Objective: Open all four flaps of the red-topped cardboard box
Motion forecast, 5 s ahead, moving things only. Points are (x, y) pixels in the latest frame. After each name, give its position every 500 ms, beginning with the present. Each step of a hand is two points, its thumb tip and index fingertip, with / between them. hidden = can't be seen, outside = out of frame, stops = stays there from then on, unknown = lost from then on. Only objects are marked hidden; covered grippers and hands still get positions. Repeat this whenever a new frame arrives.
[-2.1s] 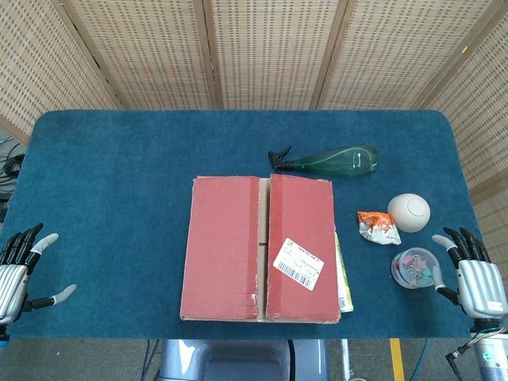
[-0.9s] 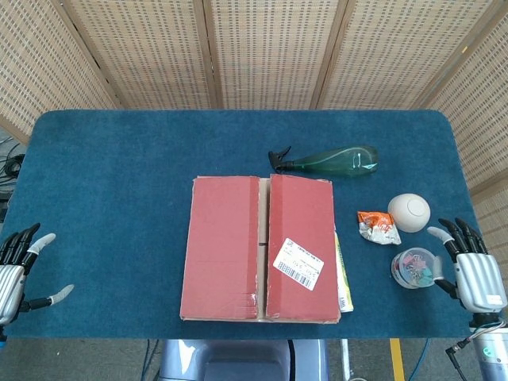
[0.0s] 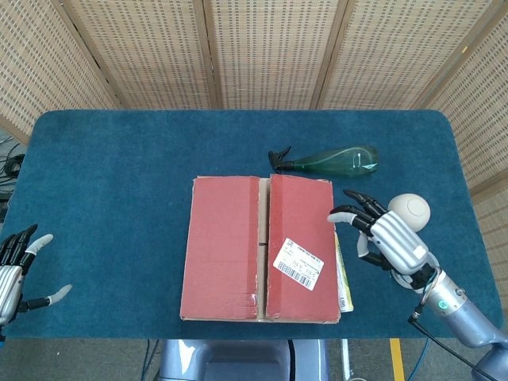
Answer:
red-topped cardboard box: (261, 249) (261, 249) (261, 249) (261, 249) (261, 249) (261, 249) (261, 248) (261, 248) (268, 248) (278, 248) (271, 251)
left robot hand: (71, 286)/(52, 236) (73, 286)/(54, 236) (72, 286)/(53, 237) (72, 285)/(54, 237) (72, 286)/(53, 237) (73, 284)/(54, 236) (74, 283)/(56, 234) (78, 281)/(60, 231) (80, 280)/(64, 230) (83, 279)/(67, 229) (87, 279)/(74, 227)
right robot hand: (364, 234)/(328, 219) (320, 247)/(283, 237) (288, 255)/(256, 249) (278, 255)/(247, 249) (282, 254)/(253, 250) (288, 251)/(260, 248) (300, 242)/(273, 237) (321, 230)/(295, 222) (347, 216)/(321, 206) (373, 205)/(348, 192) (398, 198)/(372, 187)

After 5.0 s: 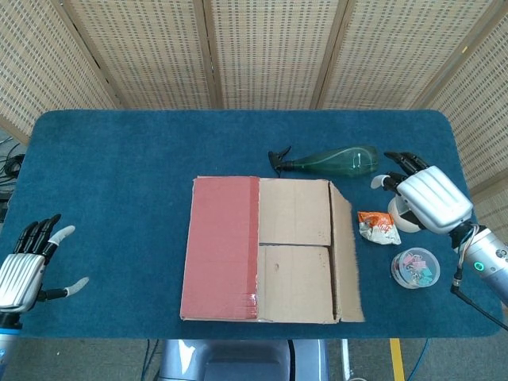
left robot hand: (87, 279)/(74, 227) (104, 278)/(100, 223) (136, 279)/(150, 226) (173, 270)/(202, 234) (208, 257)/(245, 242) (245, 260)/(277, 252) (252, 256)/(278, 252) (255, 256)/(269, 260) (256, 253)/(263, 259) (252, 250)/(260, 256) (248, 248)/(255, 251)
right robot hand: (398, 198)/(372, 187) (414, 195)/(388, 167) (434, 213)/(417, 177) (448, 228)/(436, 189) (455, 234)/(444, 194) (460, 235)/(450, 194) (465, 236)/(456, 196) (468, 236)/(458, 196) (470, 234)/(461, 194) stops

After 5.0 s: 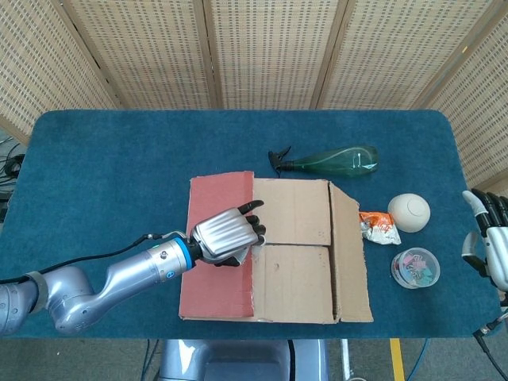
red-topped cardboard box: (274, 250) (273, 248) (272, 248) (248, 247) (254, 251) stops
left robot hand: (248, 248)/(255, 251) (227, 240)/(237, 244) (191, 237)/(208, 240) (142, 240)/(164, 240) (102, 234)/(122, 237) (149, 256)/(169, 205) (193, 260)/(212, 204) (214, 255)/(232, 200) (226, 247)/(242, 193) (231, 244)/(244, 188) (224, 223)/(232, 162)
right robot hand: (472, 233)/(464, 192) (469, 231)/(460, 190) (461, 229)/(452, 187) (454, 226)/(442, 187) (449, 226)/(437, 187) (451, 231)/(441, 191) (445, 237)/(440, 197) (439, 246)/(444, 203) (441, 250)/(447, 208) (445, 250)/(453, 208) (449, 250)/(457, 206)

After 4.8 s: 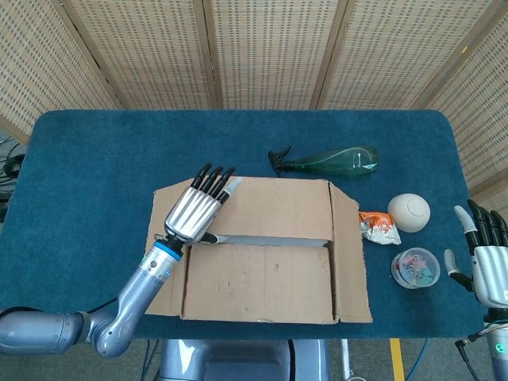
red-topped cardboard box: (254, 251) (254, 251) (256, 237) (255, 244) stops
left robot hand: (229, 237)/(241, 179) (215, 202)/(218, 137) (203, 157)/(201, 96) (203, 153)/(197, 92) (213, 181)/(205, 143) (216, 226)/(211, 204) (219, 252)/(216, 230) (224, 263)/(220, 239) (230, 268)/(222, 244) (225, 261)/(224, 245) (217, 261)/(231, 257)
right robot hand: (448, 250)/(456, 206) (451, 250)/(460, 206) (456, 252)/(465, 208) (457, 254)/(467, 209) (455, 254)/(465, 210) (454, 256)/(464, 212) (456, 257)/(467, 213) (461, 258)/(474, 213) (466, 257)/(481, 214) (464, 255)/(477, 212) (460, 255)/(472, 211)

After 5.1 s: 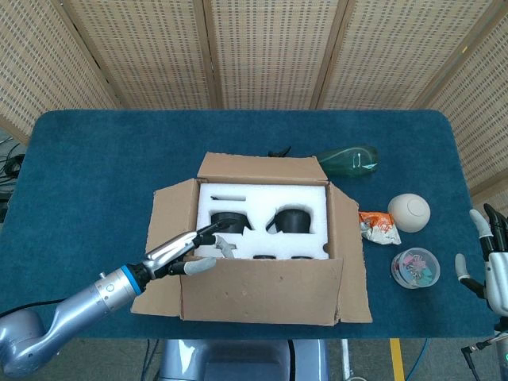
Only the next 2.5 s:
red-topped cardboard box: (255, 244) (255, 244) (255, 265) stops
left robot hand: (215, 261)/(233, 260) (198, 298)/(231, 313) (164, 339)/(198, 357) (149, 318)/(175, 302) (116, 285)/(121, 245) (86, 272)/(79, 233)

